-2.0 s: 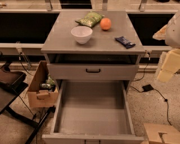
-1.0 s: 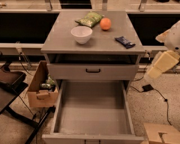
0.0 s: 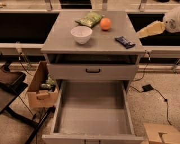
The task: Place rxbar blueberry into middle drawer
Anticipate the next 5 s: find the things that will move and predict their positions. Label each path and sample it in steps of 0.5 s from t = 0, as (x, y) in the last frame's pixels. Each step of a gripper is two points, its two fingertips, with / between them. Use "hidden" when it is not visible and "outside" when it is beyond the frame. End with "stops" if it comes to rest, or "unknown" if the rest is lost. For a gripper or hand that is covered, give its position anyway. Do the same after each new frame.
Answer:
dark blue rxbar snack bar: (125, 42) (125, 42) (125, 42) (125, 42) (125, 42) (125, 42) (125, 42) (128, 42) (129, 40) (130, 37) (135, 30)
robot gripper with yellow fingers: (136, 36)/(154, 25) (132, 35)/(149, 25) (120, 34)/(134, 26) (114, 36)/(127, 29) (112, 40)/(125, 34) (113, 43)/(126, 37) (115, 44)/(126, 38) (121, 41)/(125, 38) (122, 38)/(125, 36) (122, 35)/(125, 33) (127, 28)/(129, 26)

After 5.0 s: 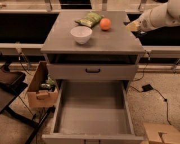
dark blue rxbar snack bar: (135, 30) (141, 38) (142, 62) (137, 75) (131, 85) (122, 95) (117, 102) (115, 106) (112, 109) stops
robot gripper with yellow fingers: (127, 28)/(129, 26) (132, 37)/(134, 35) (134, 61)/(136, 58) (129, 74)/(132, 71) (125, 83)/(127, 81) (116, 93)/(119, 91) (112, 100)/(114, 98) (111, 103)/(113, 101) (110, 105)/(112, 104) stops

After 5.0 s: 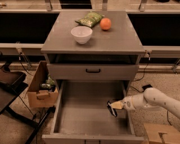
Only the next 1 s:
dark blue rxbar snack bar: (112, 109) (110, 114) (108, 114)
robot gripper with yellow fingers: (110, 105)/(112, 104) (108, 107)/(115, 103) (107, 109)/(117, 102)

